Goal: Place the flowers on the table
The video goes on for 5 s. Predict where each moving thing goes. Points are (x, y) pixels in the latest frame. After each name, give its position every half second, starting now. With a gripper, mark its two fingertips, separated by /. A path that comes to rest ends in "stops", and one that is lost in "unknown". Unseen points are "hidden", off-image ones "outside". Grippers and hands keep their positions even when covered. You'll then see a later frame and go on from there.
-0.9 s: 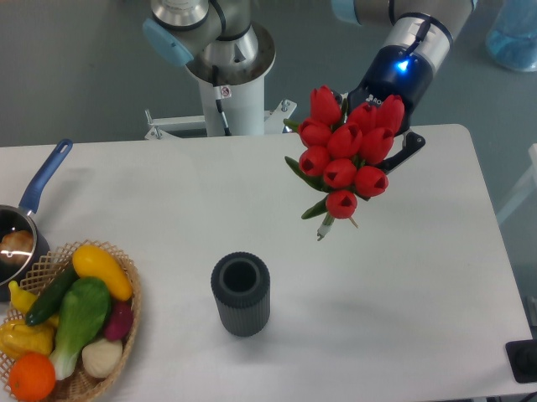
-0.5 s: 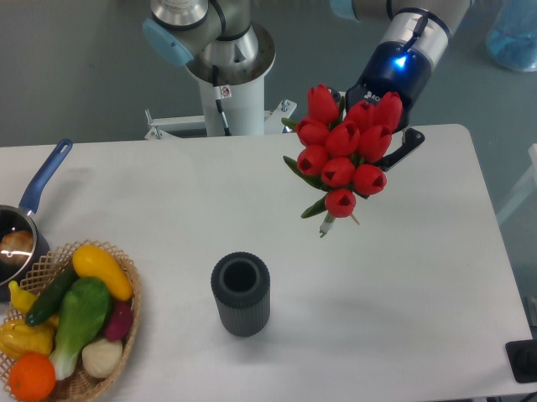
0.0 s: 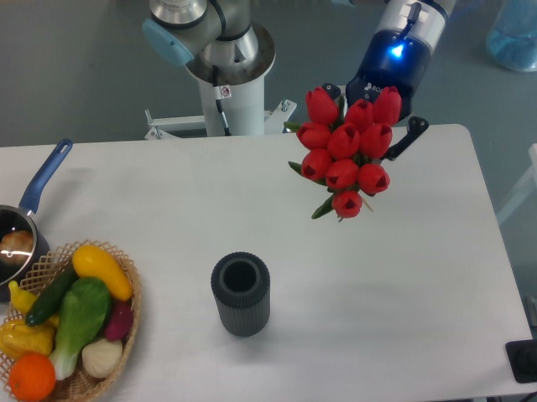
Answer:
red tulip bouquet: (347, 152) (354, 154) (340, 193) (330, 234) (340, 240) (344, 247) (344, 251) (342, 255) (338, 261) (334, 266) (329, 268)
gripper: (361, 183)/(331, 171) (380, 166)/(349, 160) (360, 196)/(331, 192) (344, 222)/(330, 218) (360, 223)/(344, 218) (360, 232)/(344, 227) (363, 233)/(346, 227) (362, 236)/(343, 229) (362, 239)/(342, 232) (354, 246)/(336, 237) (359, 251)/(333, 238)

